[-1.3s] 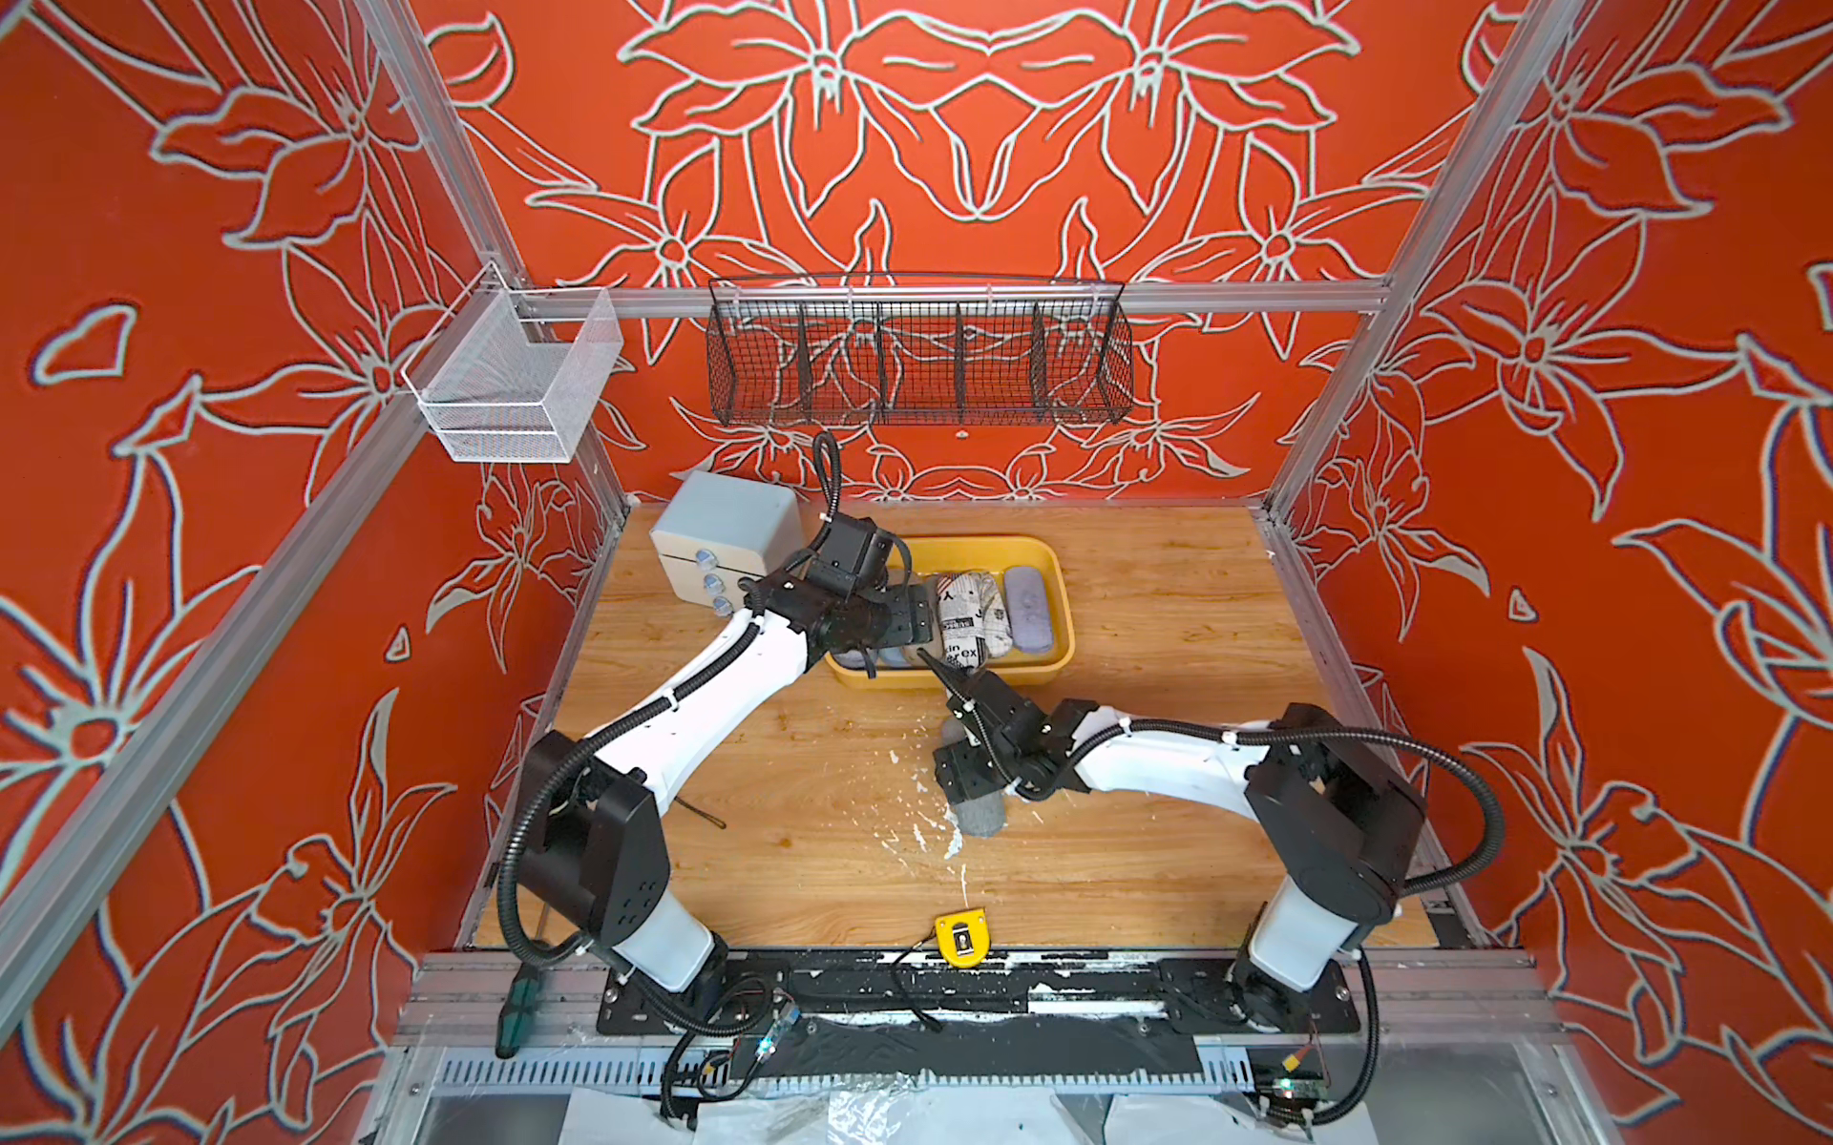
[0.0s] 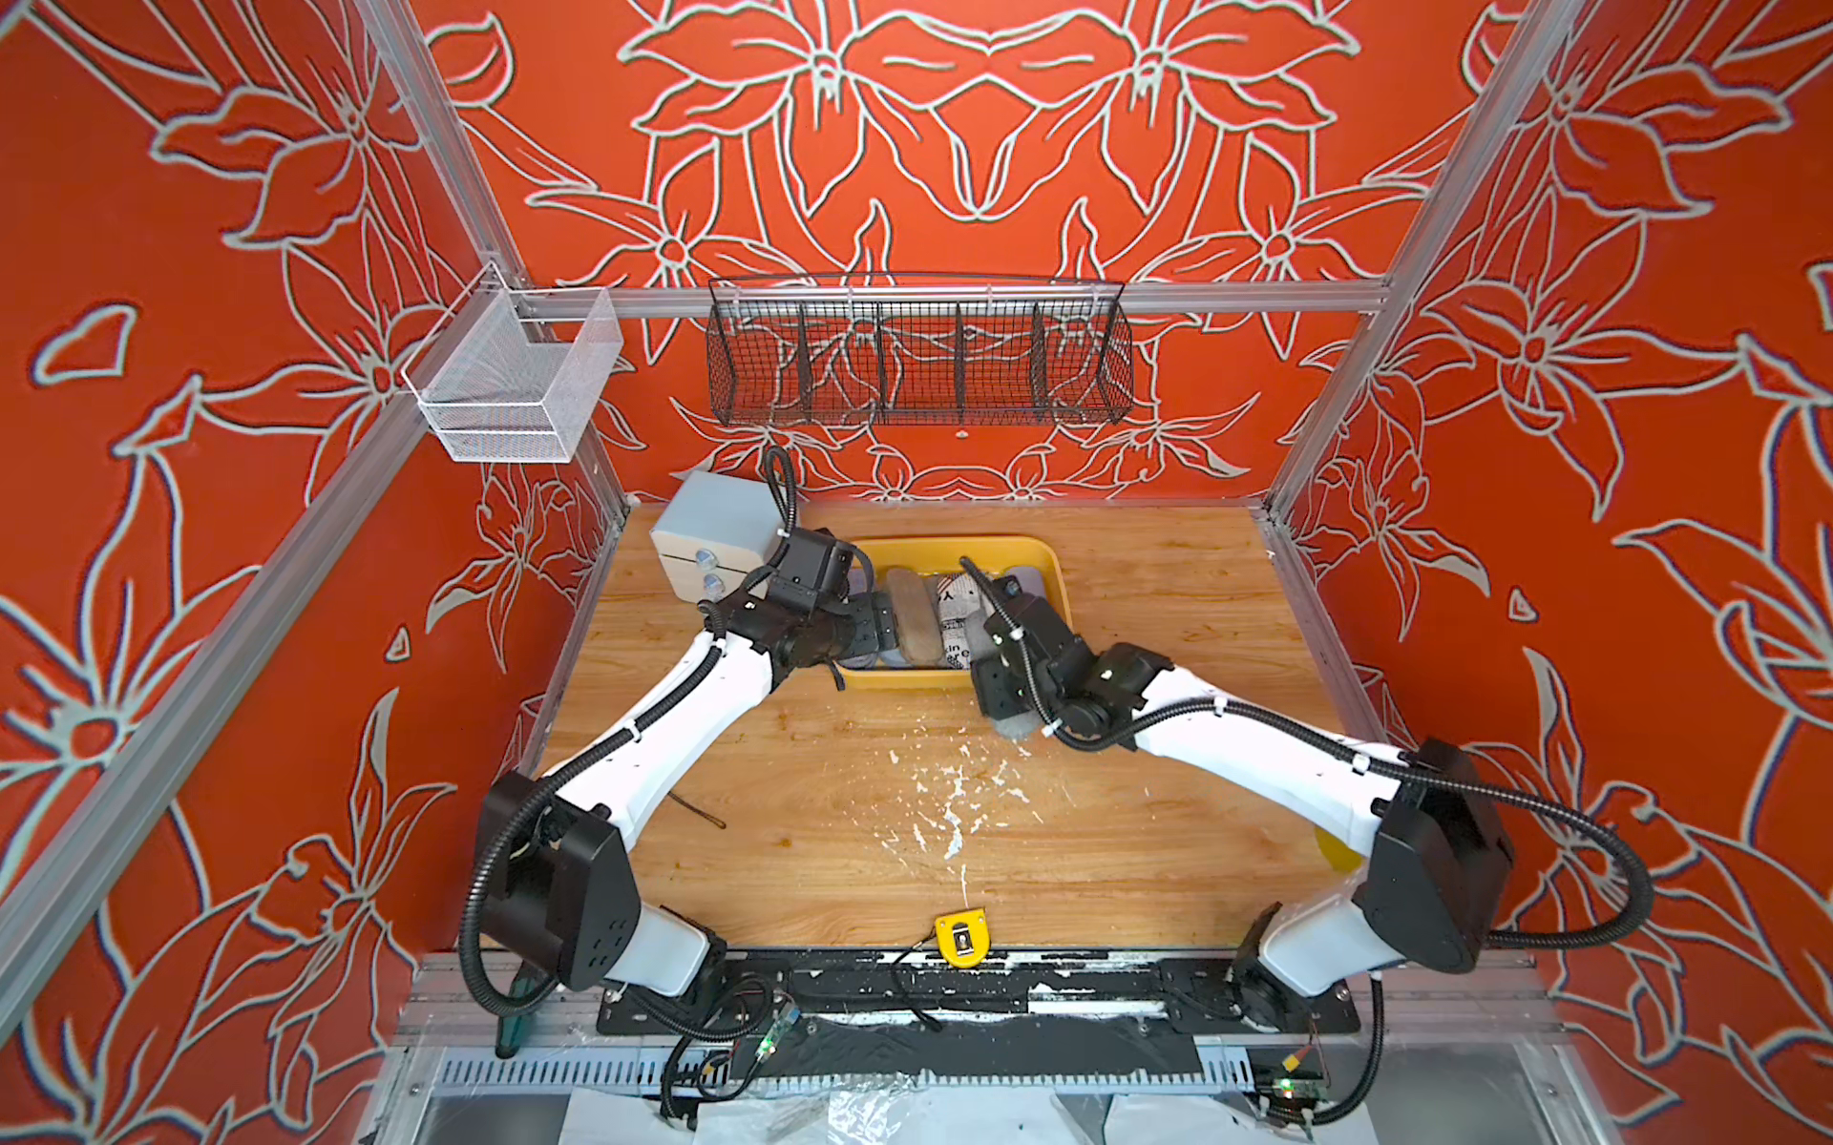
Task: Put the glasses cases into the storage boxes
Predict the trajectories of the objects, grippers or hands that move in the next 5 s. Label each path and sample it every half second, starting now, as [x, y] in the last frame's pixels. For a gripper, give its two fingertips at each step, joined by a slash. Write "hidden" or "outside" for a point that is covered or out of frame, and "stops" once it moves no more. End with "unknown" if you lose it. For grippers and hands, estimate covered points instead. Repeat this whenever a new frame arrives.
grey glasses case: [1005, 690] [1011, 618] stops
left gripper: [891, 644]/[888, 607] [882, 658]/[879, 621] [879, 658]/[876, 621] [879, 658]/[876, 621] [871, 662]/[868, 627] [833, 672]/[822, 635] [794, 706]/[783, 669] [783, 713]/[776, 678] stops
right gripper: [977, 670]/[988, 713] [988, 598]/[997, 638] [985, 587]/[991, 621] [982, 595]/[991, 630] [997, 587]/[1003, 622] [1047, 580]/[1052, 618] [1115, 631]/[1115, 673] [1151, 651]/[1147, 690] [1169, 664]/[1163, 698] [1160, 674]/[1155, 709] [1155, 677]/[1151, 713]

